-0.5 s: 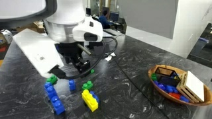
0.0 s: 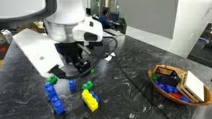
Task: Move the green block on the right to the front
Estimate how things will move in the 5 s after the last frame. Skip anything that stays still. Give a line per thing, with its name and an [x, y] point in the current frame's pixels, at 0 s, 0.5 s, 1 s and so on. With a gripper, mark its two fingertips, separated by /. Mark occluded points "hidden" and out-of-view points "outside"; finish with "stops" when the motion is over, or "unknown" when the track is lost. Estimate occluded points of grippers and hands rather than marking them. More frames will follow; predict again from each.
green two-stud block: [87, 86] [87, 86] [87, 86] [87, 86] [87, 86] [87, 86] [87, 86] [87, 86] [87, 86] [86, 85] [86, 81]
gripper: [83, 76]/[70, 64] [83, 77]/[70, 64] [85, 74]/[72, 66] [89, 73]/[76, 65] [89, 75]/[77, 68] [92, 80]/[81, 72] [90, 83]/[80, 77] [89, 86]/[79, 79] [88, 88]/[79, 81] [87, 87]/[80, 82] [87, 84]/[83, 82]

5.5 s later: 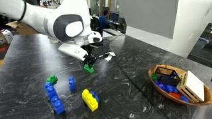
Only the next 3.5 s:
green two-stud block: [87, 67] [75, 56] [60, 56] [50, 62] [48, 68] [47, 72] [46, 74] [46, 74]
gripper: [91, 68]/[86, 66] [78, 55]/[74, 55] [64, 57]/[58, 57] [53, 62]/[48, 63] [50, 69]/[45, 71] [50, 71]/[45, 73] [55, 67]/[43, 71] [55, 66]/[43, 71]

